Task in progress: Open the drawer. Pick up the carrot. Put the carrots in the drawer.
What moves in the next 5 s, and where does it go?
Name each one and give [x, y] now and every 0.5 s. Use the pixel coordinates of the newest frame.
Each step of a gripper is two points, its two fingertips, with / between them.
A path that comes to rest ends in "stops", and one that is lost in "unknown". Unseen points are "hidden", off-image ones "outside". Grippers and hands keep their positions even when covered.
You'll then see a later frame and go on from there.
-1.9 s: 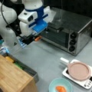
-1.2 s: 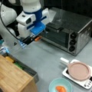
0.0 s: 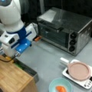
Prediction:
gray drawer: [19, 70] [19, 70] [19, 70] [19, 70] [19, 70] [19, 69] [21, 68] [22, 67] [24, 66] [25, 65] [26, 65]
yellow toy pepper: [9, 60] hidden hidden hidden hidden [10, 59] [12, 58] [13, 57] [15, 56] [16, 55] [17, 55]
green toy vegetable: [18, 66] [18, 66] [18, 66] [18, 66] [18, 66] [19, 66] [21, 64] [22, 63] [24, 62] [25, 61] [26, 61]
gripper: [20, 55]/[30, 46] [20, 58]/[30, 49] [21, 60]/[31, 52] [22, 64]/[31, 55] [22, 65]/[32, 56] [25, 64]/[34, 56] [28, 62]/[37, 53] [30, 60]/[39, 52] [31, 59]/[39, 51] [31, 58]/[39, 50] [33, 56]/[41, 49]

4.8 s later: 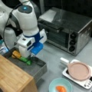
gripper: [32, 57]/[40, 49] [33, 56]/[41, 49] [32, 57]/[40, 49] [30, 56]/[39, 49] [30, 54]/[39, 47] [32, 54]/[41, 47] [37, 60]/[46, 51] [42, 65]/[52, 56] [44, 71]/[54, 61] [48, 75]/[57, 65] [49, 79]/[58, 68]

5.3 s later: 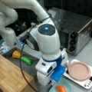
gripper: [51, 82]/[60, 71] [51, 83]/[60, 73] [53, 86]/[61, 75] [54, 88]/[62, 77] [56, 90]/[64, 80] outside/[63, 81] outside/[64, 83] outside/[65, 84] outside/[65, 85] stops

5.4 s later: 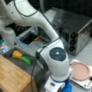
gripper: outside/[65, 86] outside/[66, 86] outside/[66, 86] outside/[65, 90] outside/[65, 90] outside/[65, 88] [60, 90]/[64, 84] [58, 85]/[62, 80] [57, 78]/[61, 73] [56, 75]/[59, 69] [56, 72]/[57, 67]

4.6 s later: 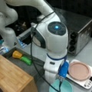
orange toy carrot: hidden hidden [53, 61] [49, 62] [45, 63] [40, 61] [36, 58] [35, 59] [33, 59] [29, 60] [28, 61]
gripper: [56, 74]/[58, 69] [56, 71]/[57, 66] [56, 65]/[55, 59] [53, 62]/[52, 57] [48, 67]/[46, 62] [43, 62]/[41, 58] [39, 59]/[36, 55] [39, 60]/[36, 56] [37, 60]/[33, 57] [32, 60]/[29, 57] [32, 61]/[29, 58]

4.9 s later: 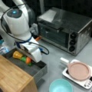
orange toy carrot: [28, 60] [26, 62] [22, 65] [20, 66] [20, 66] [22, 66] [23, 66] stops
gripper: [32, 61]/[29, 58] [31, 63]/[28, 60] [25, 65]/[22, 63] [24, 67]/[20, 64] [24, 66]/[21, 64] [25, 66]/[20, 62] [26, 66]/[19, 60] [26, 65]/[19, 59] [26, 62]/[19, 56] [26, 59]/[20, 52] [23, 53]/[22, 44]

